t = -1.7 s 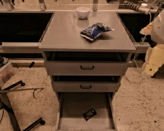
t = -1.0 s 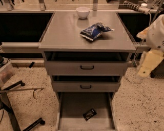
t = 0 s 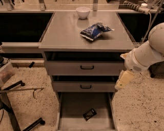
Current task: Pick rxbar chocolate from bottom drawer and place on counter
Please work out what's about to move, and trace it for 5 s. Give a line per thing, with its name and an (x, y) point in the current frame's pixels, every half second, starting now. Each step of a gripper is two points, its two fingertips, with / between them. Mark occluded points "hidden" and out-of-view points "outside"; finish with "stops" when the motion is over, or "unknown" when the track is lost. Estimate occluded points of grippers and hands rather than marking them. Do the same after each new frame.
robot gripper: (117, 88)/(121, 56) (113, 95)/(117, 63) (109, 102)/(113, 74) (105, 111)/(110, 85) (105, 114)/(109, 88) (103, 114)/(107, 89) (101, 114)/(102, 91) (100, 116)/(101, 94) (100, 117)/(100, 97) (97, 120)/(97, 100) (94, 123)/(94, 104)

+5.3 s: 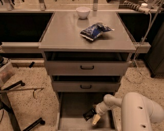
black rxbar chocolate bar: (90, 115) (90, 115) (90, 115) (90, 115) (90, 115) (90, 115) (90, 115) (90, 114) (91, 112) (92, 111) (93, 113)
robot gripper: (93, 124)/(93, 105) (91, 125)/(91, 106) (89, 124)/(89, 106) (88, 124)/(88, 105) (87, 124)/(89, 105) (88, 123)/(90, 105) (88, 123)/(90, 105) (87, 120)/(90, 105) (87, 116)/(89, 106) (87, 113)/(89, 107) (88, 115)/(89, 108)

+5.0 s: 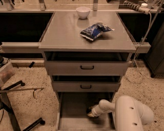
black rxbar chocolate bar: (93, 113) (94, 110) (96, 108) (97, 106) (98, 104) (99, 97) (99, 90) (101, 77) (104, 58) (106, 47) (107, 38)
robot gripper: (88, 115)/(89, 108) (89, 112)/(91, 106) (90, 110)/(92, 103) (91, 108)/(93, 101) (93, 106)/(94, 99) (93, 99)/(95, 91) (93, 93)/(94, 84) (95, 80)/(96, 71) (97, 61)/(98, 51) (99, 51)/(100, 40) (101, 42)/(101, 31)

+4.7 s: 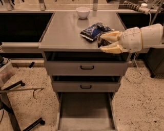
black rxbar chocolate bar: (106, 43) (107, 35) (108, 27) (111, 21) (116, 26) (119, 33) (115, 35) (112, 35) (113, 37) (114, 39) (116, 41)
robot gripper: (100, 48)/(101, 37) (101, 39)/(101, 28) (101, 30)/(102, 20) (104, 24)/(105, 14) (109, 28)/(111, 18) (112, 34)/(114, 25) (109, 36)/(111, 27) (106, 36)/(107, 28) (107, 39)/(108, 31) (108, 40)/(109, 33) (109, 42)/(110, 35)

